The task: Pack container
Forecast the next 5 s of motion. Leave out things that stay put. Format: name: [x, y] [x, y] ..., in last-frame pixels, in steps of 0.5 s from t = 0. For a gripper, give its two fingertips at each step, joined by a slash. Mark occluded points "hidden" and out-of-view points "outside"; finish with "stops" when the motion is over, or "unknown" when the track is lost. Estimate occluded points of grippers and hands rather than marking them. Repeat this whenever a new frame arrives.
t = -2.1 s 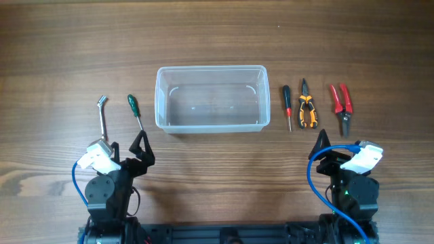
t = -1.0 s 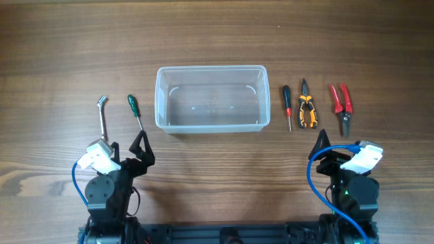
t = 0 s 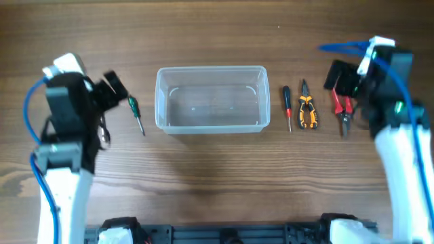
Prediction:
red-handled snips: [342, 109] [342, 109] [342, 109] [342, 110] [338, 93] [332, 49] [227, 83] [230, 99] [227, 98] stops
robot's left gripper: [76, 90]/[112, 74] [55, 98]/[90, 78] stops
robot's right gripper: [334, 67]/[372, 76] [320, 96]/[344, 94] [324, 96]/[351, 96] [322, 103]/[341, 103] [333, 105]/[335, 105] [323, 40]/[326, 40] [219, 77]/[221, 76] [220, 95]/[218, 76] [292, 59]/[328, 57] [313, 111]/[331, 115] [313, 114]/[323, 115]

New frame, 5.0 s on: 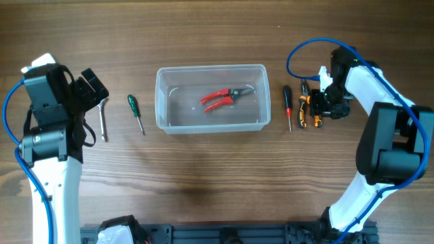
orange and black pliers: [309, 106] [307, 106] [282, 64] [187, 101] [196, 110] stops
black and red screwdriver: [288, 107] [288, 107] [288, 107] [288, 107] [288, 107] [289, 108] [291, 108] [299, 76] hidden [191, 124] hidden
robot's right gripper: [313, 114]/[323, 115] [312, 116]/[314, 116] [274, 46]/[277, 45] [201, 97]/[201, 95] [221, 63]/[234, 46] [278, 98]/[296, 102] [289, 101]/[297, 103] [298, 92]/[302, 93] [225, 72]/[227, 69] [190, 124]/[189, 121] [185, 129]/[184, 114]

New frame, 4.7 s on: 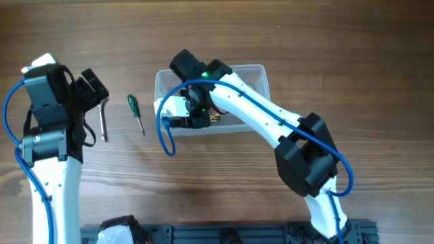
clear plastic container: [213, 100] [213, 102] [213, 102] [213, 102] [213, 102] [213, 102] [213, 102] [213, 103] [214, 109] stops
red-handled snips: [227, 99] [226, 100] [226, 100] [226, 100] [226, 100] [226, 100] [226, 100] [226, 102] [229, 108] stops
black and red screwdriver: [191, 124] hidden hidden hidden hidden hidden hidden hidden hidden hidden [195, 134]
green screwdriver: [136, 114] [136, 114] [136, 114] [136, 114] [136, 114] [132, 116] [136, 98] [157, 81] [223, 123] [237, 129] [238, 127]
robot's left gripper: [55, 98]/[91, 78] [55, 98]/[91, 78] [77, 100]/[109, 80] [120, 118]/[148, 105] [123, 112]/[144, 104] [120, 110]/[136, 105] [127, 107]/[130, 106] [176, 58]/[179, 60] [249, 118]/[249, 128] [152, 59]/[186, 71] [77, 128]/[98, 115]
robot's right gripper: [184, 126]/[184, 123] [190, 116]/[194, 99] [333, 35]/[367, 48] [332, 39]/[364, 53] [332, 40]/[364, 54] [331, 44]/[363, 58] [331, 44]/[363, 58] [330, 44]/[362, 59] [330, 44]/[361, 59] [329, 45]/[361, 60] [330, 41]/[362, 56]

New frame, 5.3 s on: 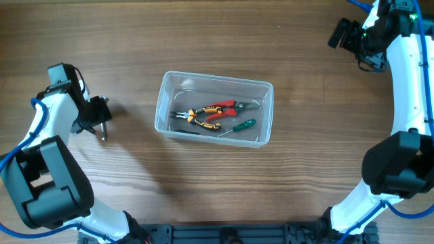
clear plastic container: [214, 109] [214, 109] [214, 109] [214, 109] [215, 104] [215, 94] [215, 94] [215, 91] [215, 89] [217, 86] [219, 84]
red-handled snips: [231, 109] [231, 109] [231, 109] [231, 109] [231, 105] [231, 98] [231, 98] [231, 96] [231, 92] [231, 89] [233, 86]
orange and black pliers: [197, 117] [197, 117] [197, 117] [197, 117] [198, 112] [198, 101] [198, 101] [198, 100] [198, 98] [198, 97] [201, 96]
black and red screwdriver: [195, 134] [195, 134] [195, 134] [195, 134] [196, 126] [196, 111] [196, 111] [197, 111] [198, 110] [200, 109] [203, 108]
green screwdriver: [238, 127] [238, 127] [238, 127] [238, 127] [237, 122] [235, 111] [235, 111] [235, 108] [236, 104] [237, 100] [240, 96]
silver socket wrench: [102, 118] [103, 118] [104, 119] hidden [211, 100] [210, 91] [210, 91] [210, 90] [209, 88] stops
robot's left gripper: [86, 126]/[106, 117] [98, 118]/[107, 116] [106, 110]/[106, 110] [206, 89]/[206, 89] [205, 66]/[210, 97] [120, 46]/[158, 60] [117, 87]/[141, 85] [131, 87]/[131, 87] [156, 98]/[156, 98] [159, 111]/[164, 112] [86, 97]/[102, 92]
robot's right gripper: [330, 41]/[361, 57] [330, 42]/[360, 58] [329, 42]/[360, 58] [329, 42]/[360, 58] [329, 42]/[359, 59] [297, 68]/[298, 68] [272, 98]/[272, 98] [295, 99]/[295, 99] [268, 95]/[268, 95] [271, 68]/[272, 68] [361, 17]/[366, 17]

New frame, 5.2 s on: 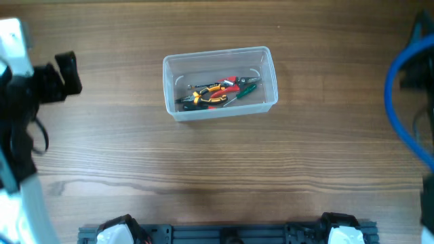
robot's left gripper: [22, 61]/[73, 56] [29, 71]/[79, 67] [29, 71]/[79, 67] [29, 71]/[79, 67] [29, 71]/[79, 67] [29, 71]/[79, 67] [74, 88]/[123, 95] [133, 127]/[168, 142] [112, 130]/[150, 135] stops
robot's right gripper: [417, 16]/outside [374, 91]/[430, 97] [373, 92]/[429, 99] [324, 125]/[359, 133] [311, 143]/[349, 141] [306, 149]/[342, 147] stops

